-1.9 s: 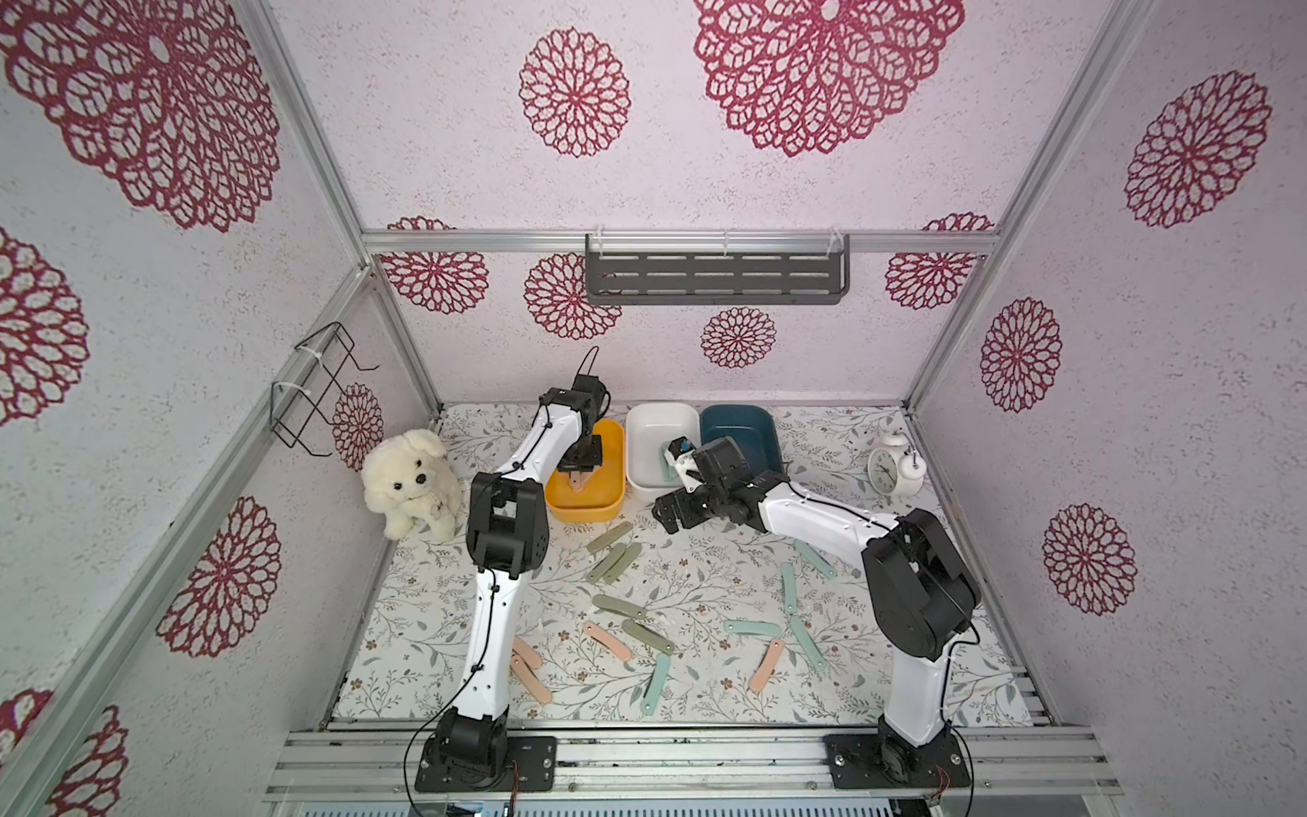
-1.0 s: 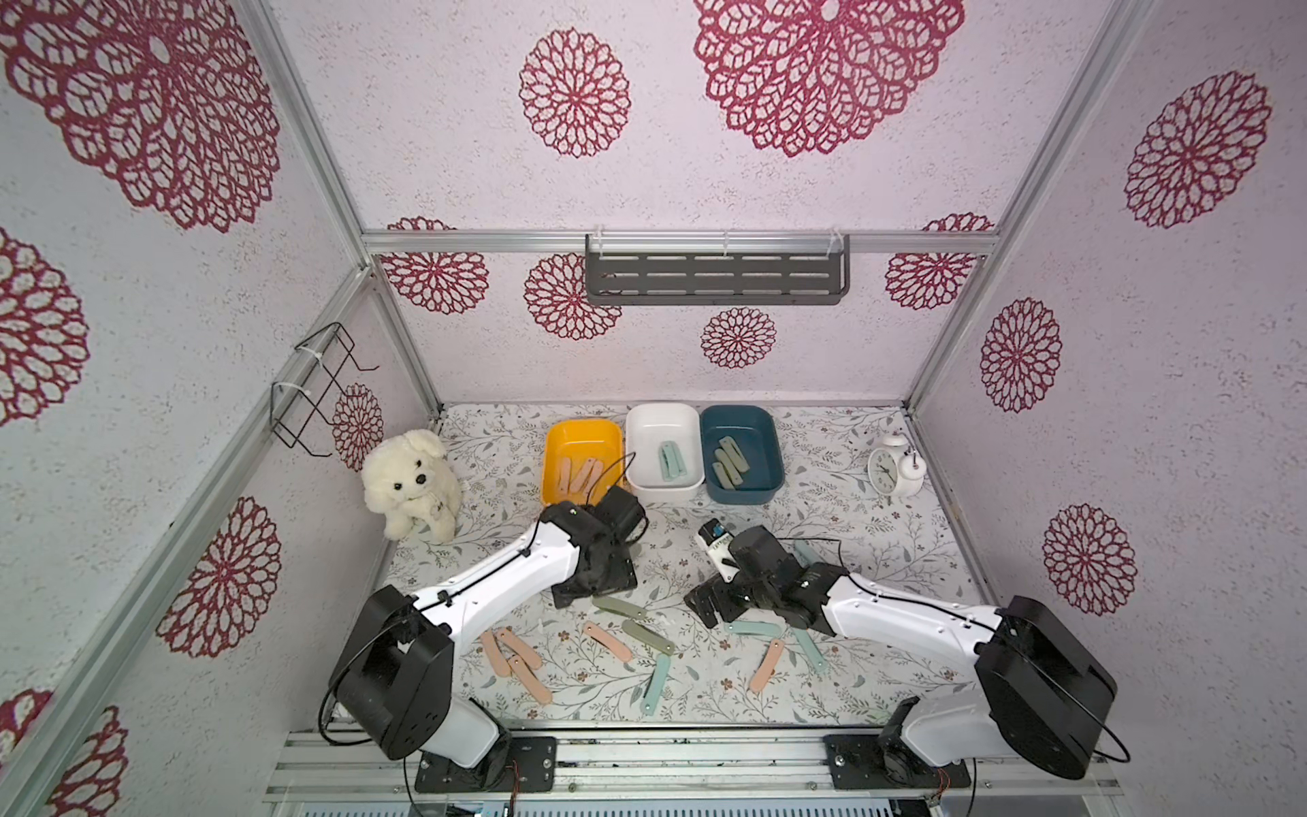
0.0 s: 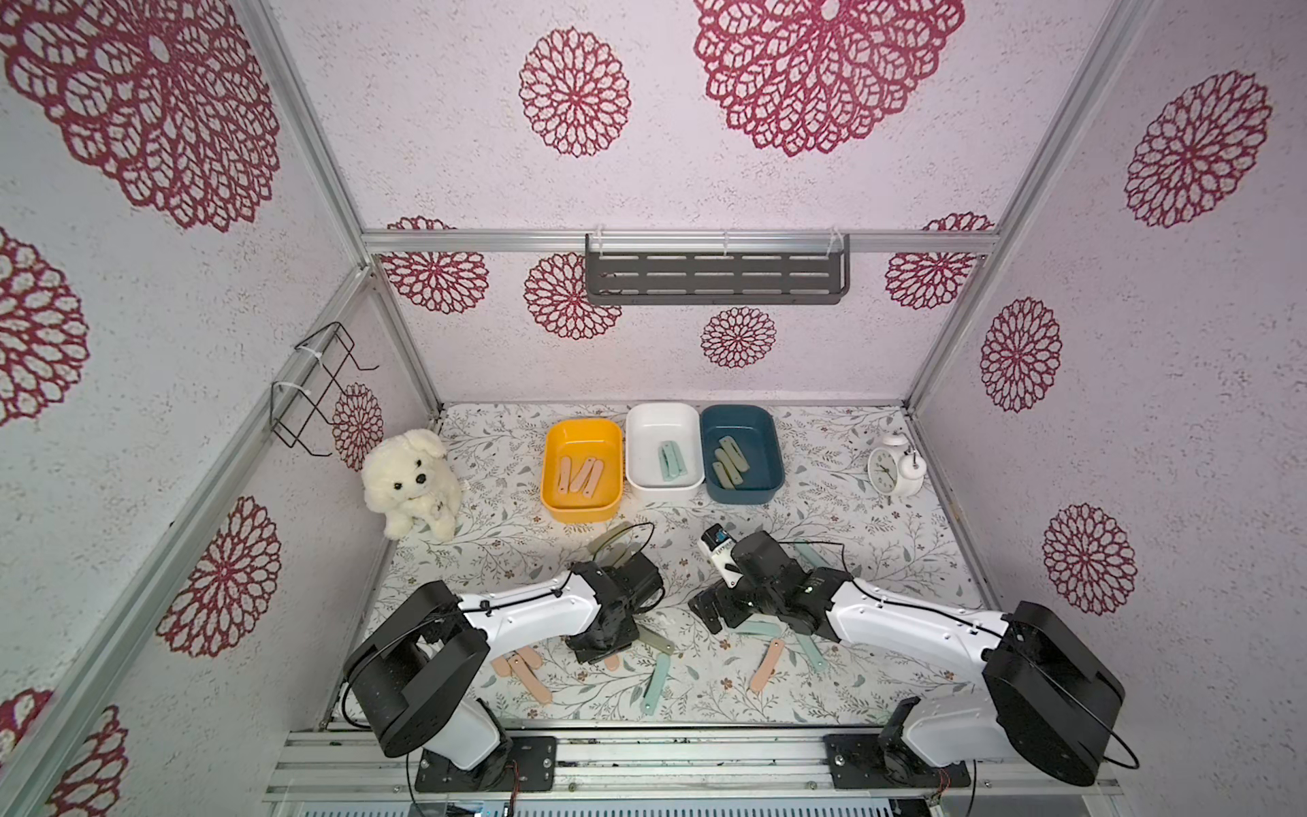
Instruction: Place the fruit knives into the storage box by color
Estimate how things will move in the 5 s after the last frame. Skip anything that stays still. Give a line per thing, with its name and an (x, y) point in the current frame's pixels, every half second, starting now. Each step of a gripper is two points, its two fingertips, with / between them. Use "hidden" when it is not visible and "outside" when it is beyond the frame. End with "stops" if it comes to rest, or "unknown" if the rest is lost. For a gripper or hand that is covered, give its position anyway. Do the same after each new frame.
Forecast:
pink fruit knife: (604, 647) (593, 597) (576, 501) (571, 480) stops
pink fruit knife: (766, 666) (766, 666) (766, 666) (766, 666) (766, 666) (766, 666) (766, 666) hidden hidden hidden (600, 453)
robot's left gripper: (599, 652)/(613, 645) (598, 609)/(609, 604) (563, 470)/(573, 468) (562, 478)/(577, 477) (550, 473)/(599, 464) (582, 551)/(633, 544) (584, 547)/(635, 540) (585, 546)/(636, 538) (581, 548)/(632, 541) (551, 539)/(600, 521) (521, 537)/(568, 512)
robot's right gripper: (690, 603)/(727, 576) (675, 580)/(713, 554) (650, 521)/(688, 500) (652, 518)/(690, 498) (700, 575)/(746, 564) (756, 662)/(798, 663) (746, 659)/(764, 660) (750, 680)/(768, 679) (754, 680)/(764, 680) (687, 606)/(697, 604) (610, 480)/(618, 478)

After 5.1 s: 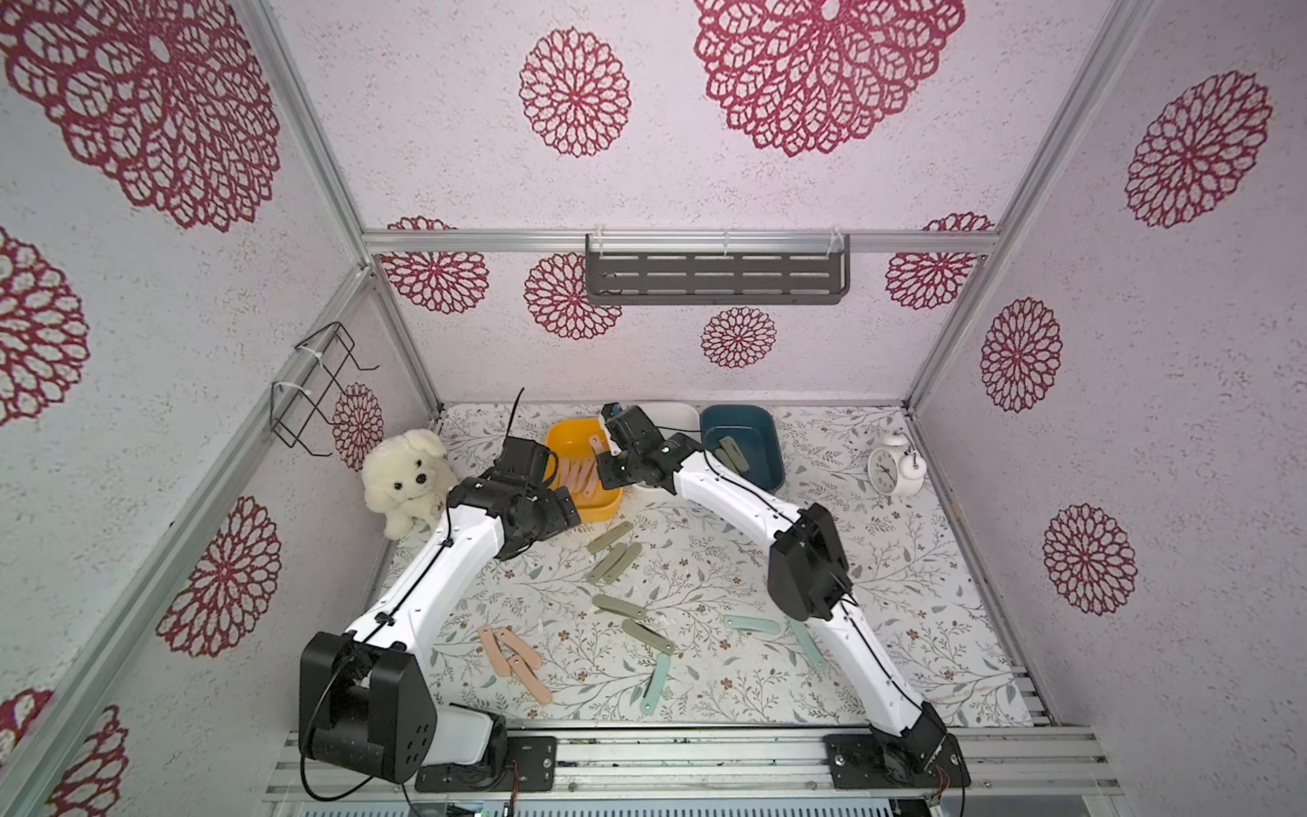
pink fruit knife: (600, 453) (602, 462) (608, 475) stops
mint green fruit knife: hidden hidden hidden (788, 586) (788, 586) (788, 586) (788, 586) (788, 586) (787, 586) (763, 557) (707, 499)
robot's left gripper: (518, 542)/(565, 516) (520, 557)/(566, 531) (536, 558)/(582, 533) (551, 557)/(598, 533) (562, 557)/(611, 533) (589, 562)/(639, 543) (604, 577)/(653, 561) (606, 580)/(655, 569) (607, 578)/(657, 568) (604, 575)/(653, 564) (590, 567)/(638, 552)
robot's right gripper: (600, 466)/(609, 464) (591, 463)/(611, 457) (594, 455)/(617, 446) (621, 421)/(651, 408) (694, 441)/(733, 425) (777, 555)/(816, 550) (781, 581)/(812, 583) (775, 570)/(799, 572) (780, 569)/(794, 570) (771, 549)/(780, 549) (686, 467)/(695, 466)

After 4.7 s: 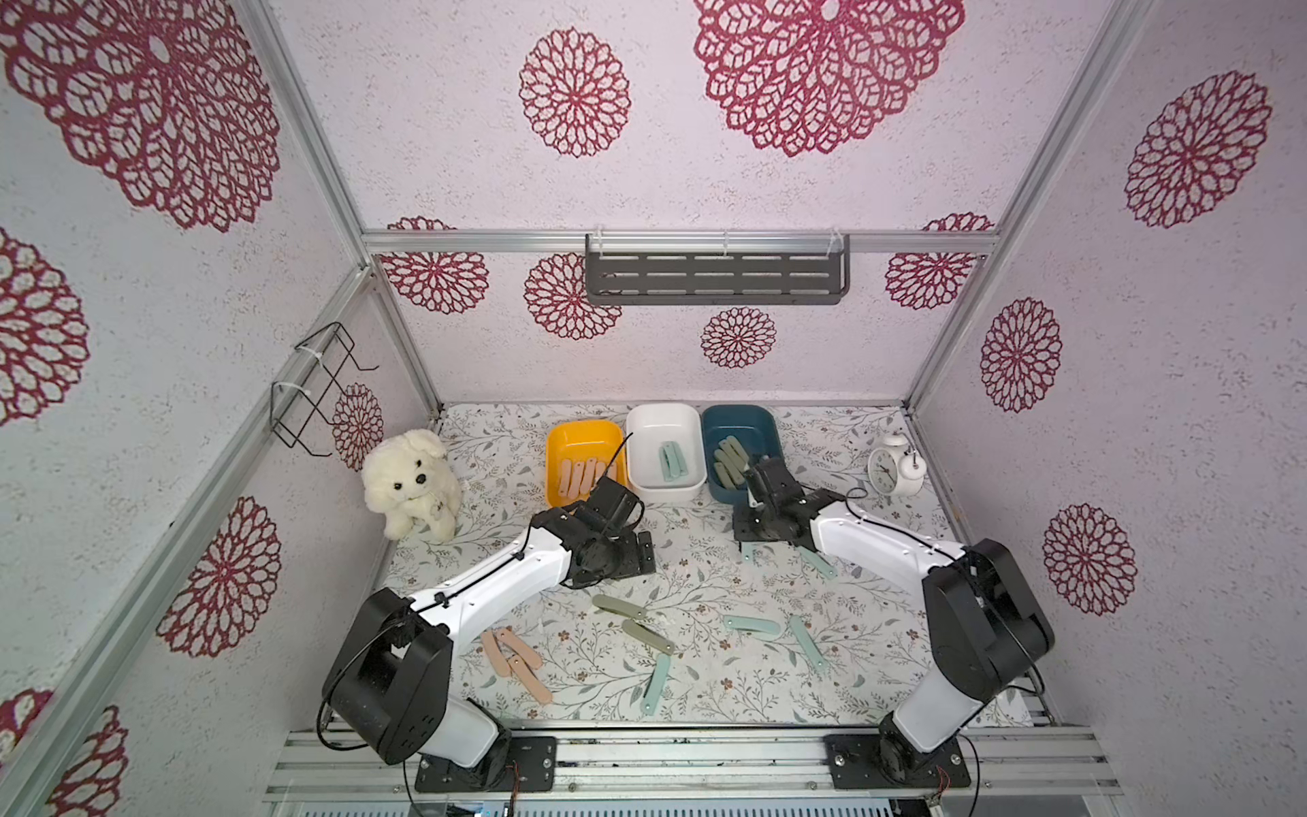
mint green fruit knife: (747, 537) (679, 474) (662, 461) stops
robot's left gripper: (598, 571)/(647, 558) (588, 568)/(636, 553) (586, 566)/(634, 550) (587, 581)/(635, 563) (610, 586)/(659, 570) (648, 613)/(697, 606) (647, 613)/(696, 607) (645, 611)/(694, 605) (645, 610)/(693, 604) (635, 596)/(682, 587) (617, 582)/(665, 569)
robot's right gripper: (737, 519)/(746, 519) (666, 440)/(674, 439) (652, 425)/(671, 421) (660, 405)/(688, 398) (751, 476)/(790, 468) (757, 629)/(790, 622) (741, 634)/(780, 621) (747, 615)/(766, 610) (760, 626)/(770, 625) (754, 606)/(764, 606) (731, 522)/(740, 521)

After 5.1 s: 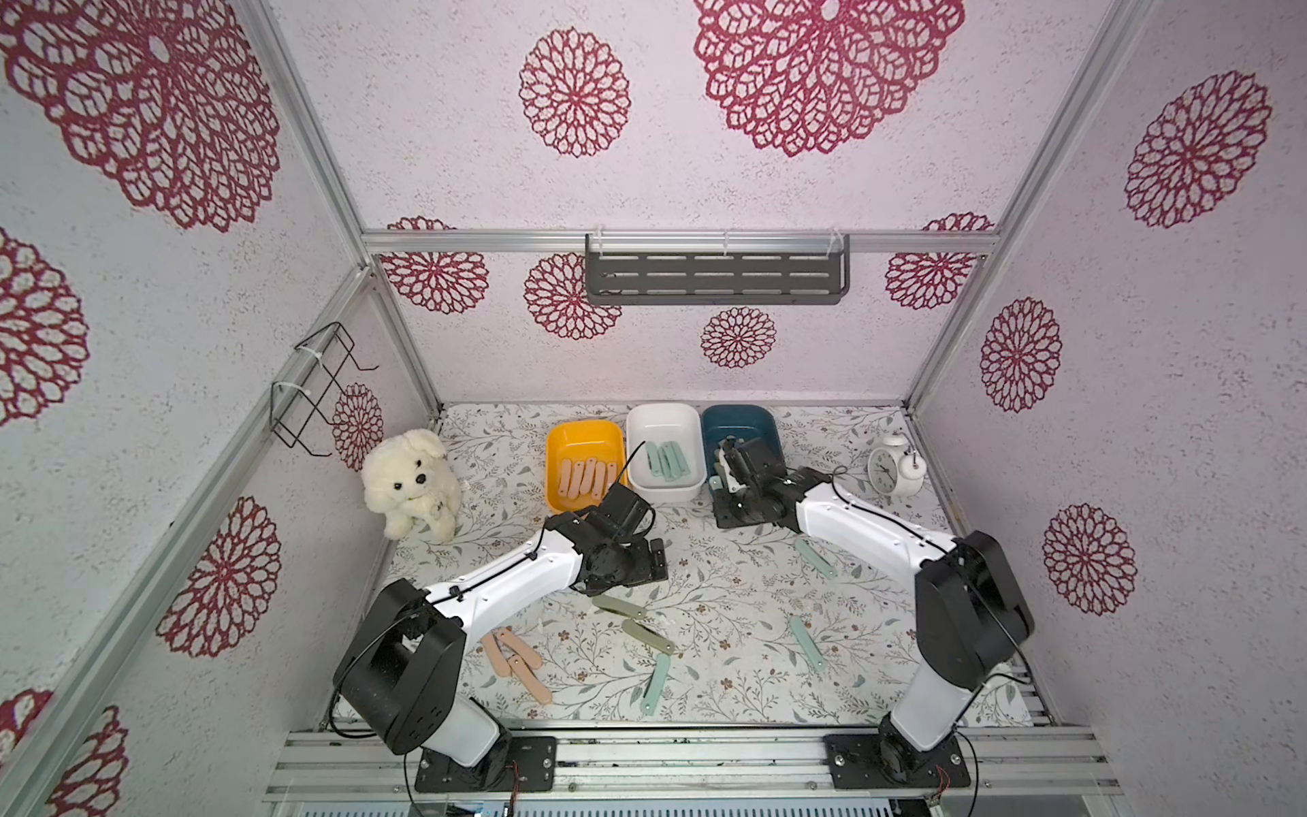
olive green fruit knife: (647, 637) (647, 637) (647, 637) (649, 637) (654, 627) (664, 609) (671, 592) (675, 585) (669, 584) stops
robot's left gripper: (614, 582)/(662, 568) (602, 590)/(650, 573) (601, 636)/(652, 616) (630, 647)/(676, 630) (649, 630)/(688, 621) (634, 635)/(680, 628) (654, 597)/(702, 593) (666, 581)/(692, 580) (661, 589)/(676, 588) (651, 573)/(671, 572) (656, 585)/(674, 585)
robot's right gripper: (717, 506)/(726, 505) (677, 454)/(685, 452) (679, 458)/(703, 452) (733, 531)/(778, 524) (749, 548)/(792, 548) stops

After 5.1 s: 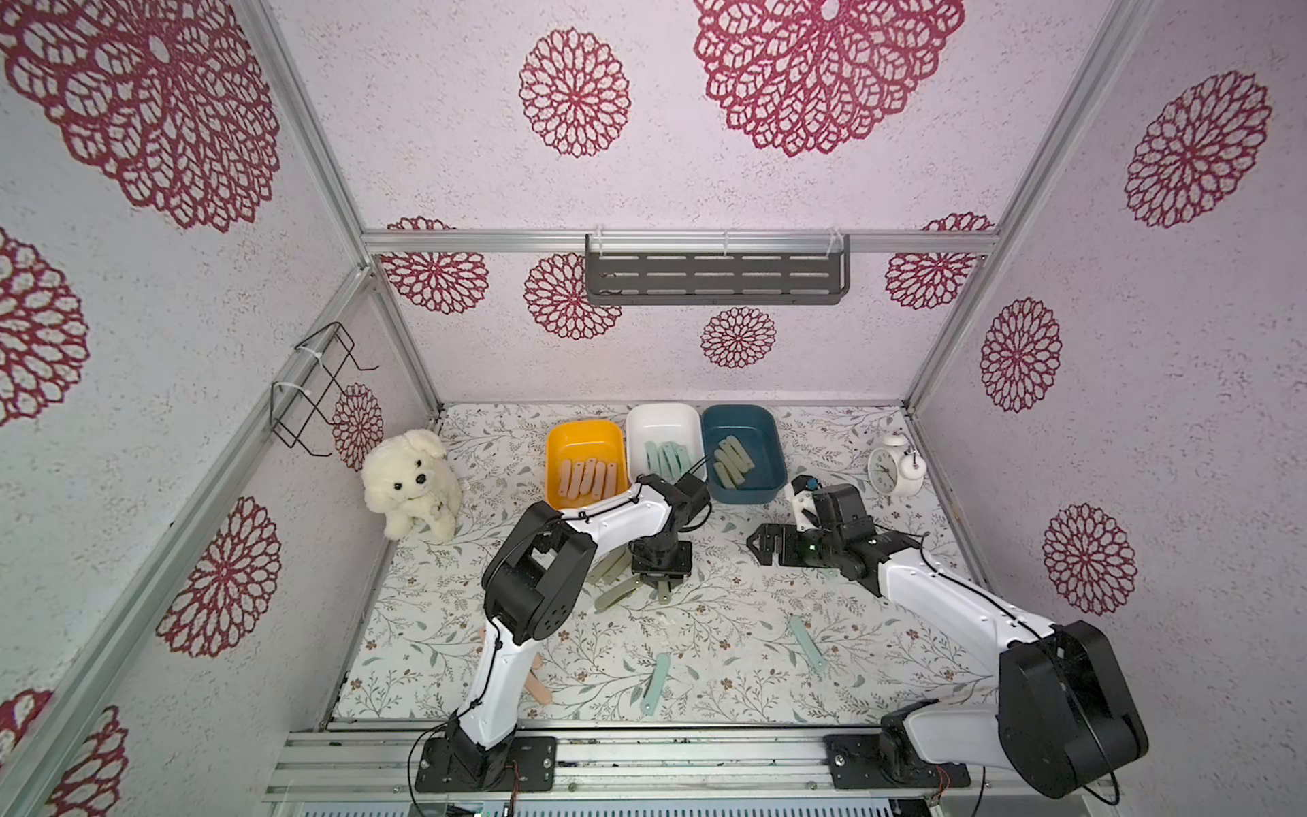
olive green fruit knife: (662, 580) (687, 534) (719, 478) stops
olive green fruit knife: (617, 592) (617, 592) (617, 592) (617, 592) (617, 592) (617, 592) (618, 593) (625, 598) (633, 602) (645, 597) (650, 595)
robot's left gripper: (657, 586)/(672, 586) (665, 575)/(676, 575) (720, 464)/(731, 463) (717, 462)/(735, 460) (697, 459)/(743, 454) (612, 573)/(663, 573) (594, 594)/(643, 598) (611, 601)/(638, 603) (628, 612)/(649, 612) (644, 601)/(673, 598) (638, 592)/(663, 591)
robot's right gripper: (751, 539)/(791, 541) (751, 537)/(791, 538) (778, 520)/(819, 528) (778, 521)/(820, 529) (762, 535)/(803, 539) (732, 590)/(774, 583) (727, 592)/(769, 585) (727, 592)/(769, 586) (729, 590)/(771, 584) (731, 580)/(773, 575) (739, 576)/(781, 573)

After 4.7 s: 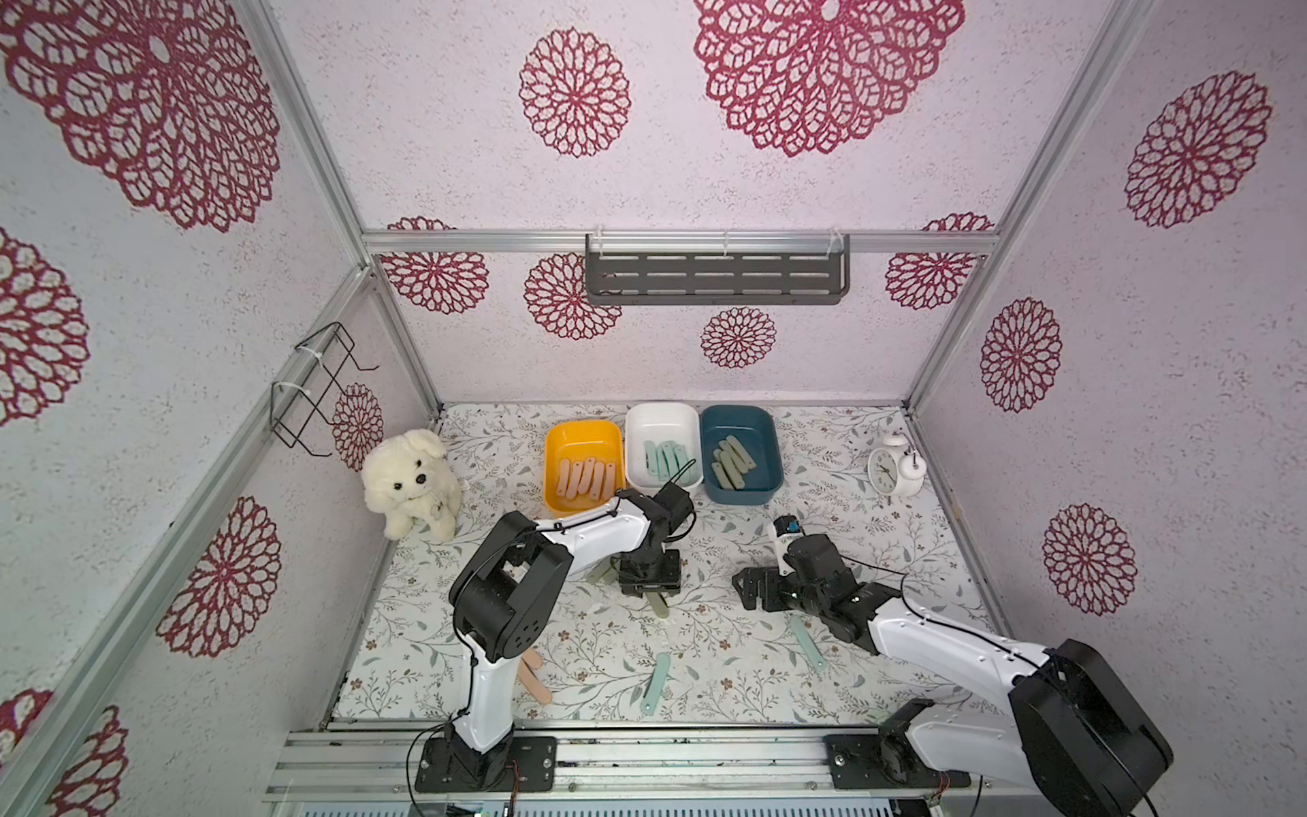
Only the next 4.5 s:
olive green fruit knife: (651, 594) (648, 596) (647, 595) (647, 593) (657, 578) (692, 524) (719, 487) (737, 468) stops
robot's left gripper: (641, 594)/(670, 592) (638, 589)/(659, 589) (638, 586)/(659, 586) (643, 578)/(655, 578) (650, 568)/(662, 568) (691, 504)/(703, 504) (727, 448)/(738, 448) (736, 431)/(746, 432) (728, 441)/(750, 443) (720, 416)/(770, 414)
robot's right gripper: (736, 577)/(778, 573) (738, 577)/(780, 574) (743, 579)/(784, 578) (747, 577)/(788, 576) (753, 574)/(794, 574) (768, 560)/(810, 563) (778, 558)/(821, 564) (780, 563)/(823, 569) (783, 586)/(822, 596) (778, 604)/(814, 614)

